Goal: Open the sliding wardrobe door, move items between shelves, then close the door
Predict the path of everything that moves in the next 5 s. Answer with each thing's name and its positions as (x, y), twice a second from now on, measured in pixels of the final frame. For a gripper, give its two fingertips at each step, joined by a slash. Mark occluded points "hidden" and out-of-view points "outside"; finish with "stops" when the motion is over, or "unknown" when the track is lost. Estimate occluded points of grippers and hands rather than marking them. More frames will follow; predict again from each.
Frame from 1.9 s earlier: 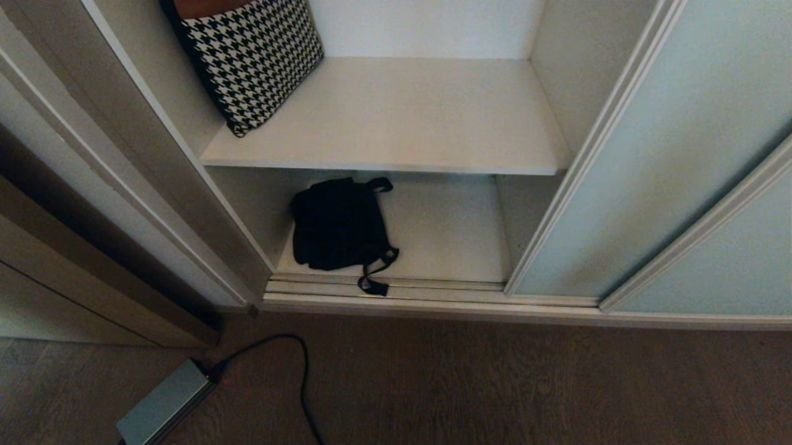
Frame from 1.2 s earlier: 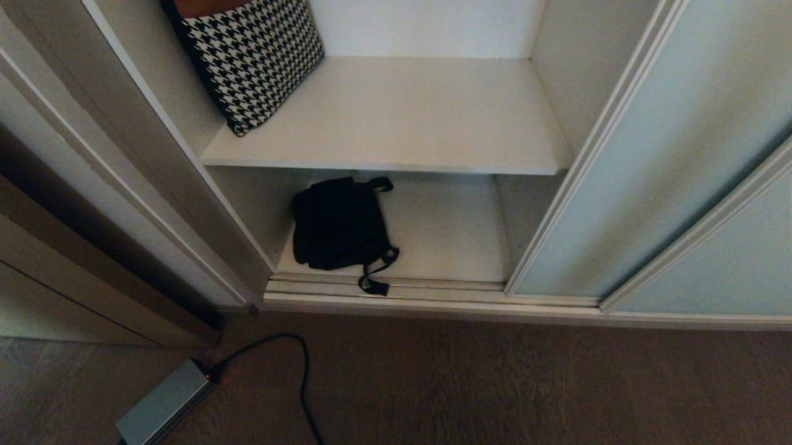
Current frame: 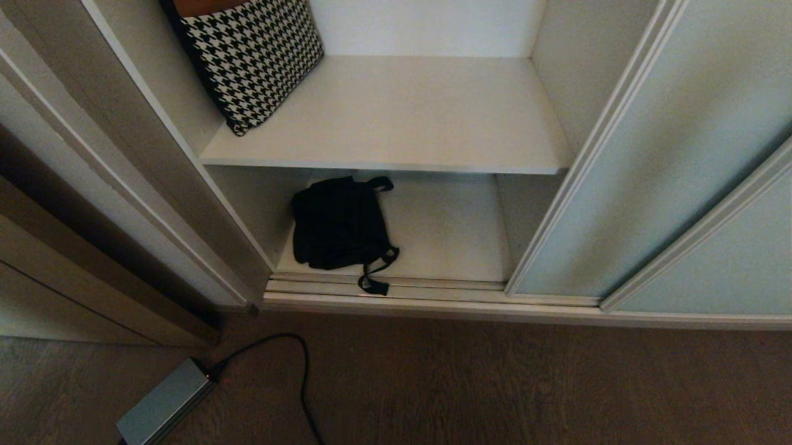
frosted glass sliding wardrobe door: (733, 255) (733, 255) (733, 255) (733, 255) (733, 254) (735, 253) (722, 231) (708, 206) (680, 173) (634, 161) (587, 151)
right gripper: outside outside outside outside outside outside outside (734, 96)/(731, 101) (687, 84)/(686, 90) outside outside

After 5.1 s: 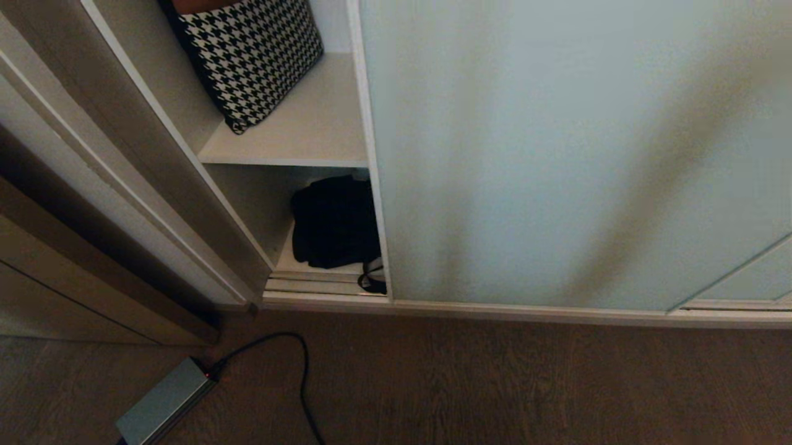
frosted glass sliding wardrobe door: (573, 148) (530, 142) (489, 138) (461, 134) (447, 133) (436, 132) (428, 131) (423, 131) (401, 131) stops
right gripper: outside outside outside outside outside outside (774, 84)/(771, 91) (767, 85)/(765, 91) (731, 85)/(729, 91) (729, 89)/(727, 95) (716, 98)/(713, 104)

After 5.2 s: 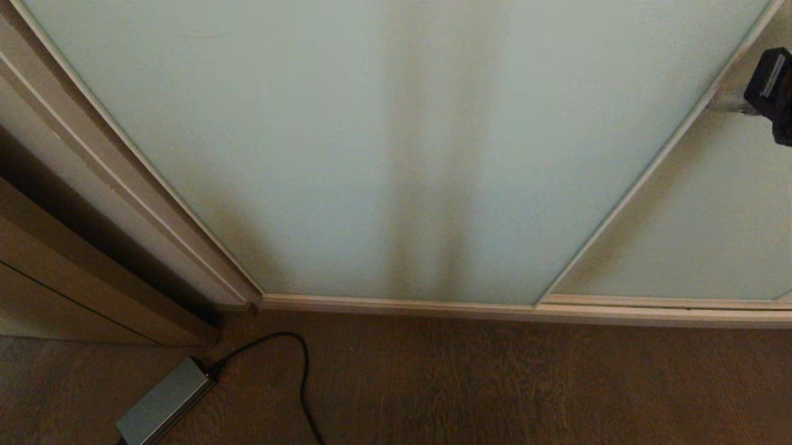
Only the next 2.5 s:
right gripper: (710, 101)/(708, 108) (733, 172)/(731, 179) (746, 214)/(745, 221) outside outside outside

